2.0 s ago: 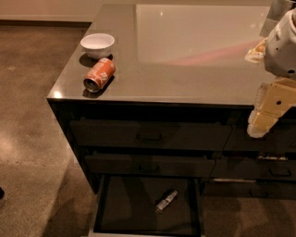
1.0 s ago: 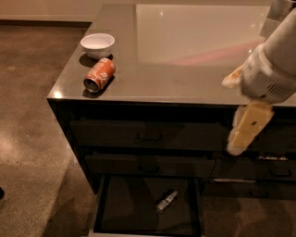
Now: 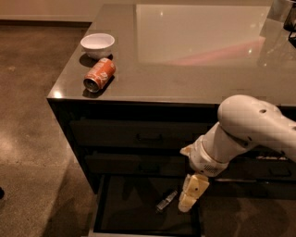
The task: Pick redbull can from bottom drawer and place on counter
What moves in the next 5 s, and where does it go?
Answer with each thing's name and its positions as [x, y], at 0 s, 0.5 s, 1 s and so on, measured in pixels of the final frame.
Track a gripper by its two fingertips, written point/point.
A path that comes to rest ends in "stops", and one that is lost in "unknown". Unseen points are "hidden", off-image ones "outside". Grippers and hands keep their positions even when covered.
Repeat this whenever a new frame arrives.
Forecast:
robot gripper: [181, 151]/[182, 210] [178, 157]/[179, 214] [170, 173]/[171, 223] [165, 188]/[163, 230] [160, 202]/[156, 235] [161, 201]/[154, 235] [161, 200]/[151, 235] [164, 191]/[156, 229] [167, 183]/[161, 222] [168, 177]/[164, 218] [167, 180]/[166, 220]

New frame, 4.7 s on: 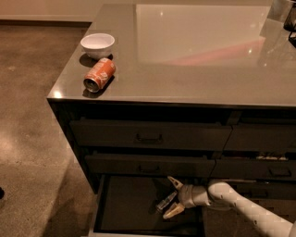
silver Red Bull can: [166, 200] [166, 200] [166, 200] [166, 200] [166, 200] [165, 202] [163, 205] [161, 206] [163, 208] [166, 212] [169, 216]
robot gripper: [168, 177]/[164, 218] [167, 181]/[167, 221] [165, 181]/[168, 220] [167, 180]/[170, 217] [168, 183]/[171, 214] [169, 189]/[171, 211] [168, 194]/[170, 209] [168, 197]/[169, 210] [169, 199]/[170, 213] [172, 202]/[173, 217] [175, 204]/[176, 221]

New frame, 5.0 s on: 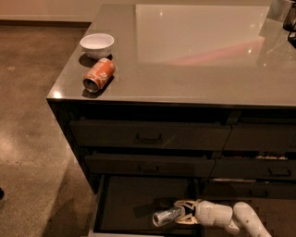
silver Red Bull can: [169, 216] [171, 205] [167, 190] [162, 175] [156, 159] [163, 136] [165, 118] [168, 114] [174, 98] [180, 80] [182, 71]
robot gripper: [175, 204]/[176, 221] [179, 193]/[179, 211] [177, 179]/[176, 198] [173, 163]/[171, 184] [168, 148]/[166, 169] [175, 125]/[172, 147] [178, 106]/[174, 130] [181, 102]/[177, 125] [187, 85]/[183, 109] [192, 69]/[188, 91] [193, 62]/[189, 83]

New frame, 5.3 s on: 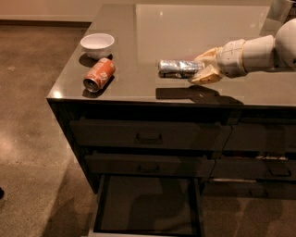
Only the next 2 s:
silver Red Bull can: [181, 69] [180, 69] [202, 56] [208, 48] [213, 44]
robot gripper: [193, 60]/[189, 81] [192, 57]/[187, 79] [202, 40]/[191, 94] [205, 37]/[193, 93] [216, 31]/[199, 89]

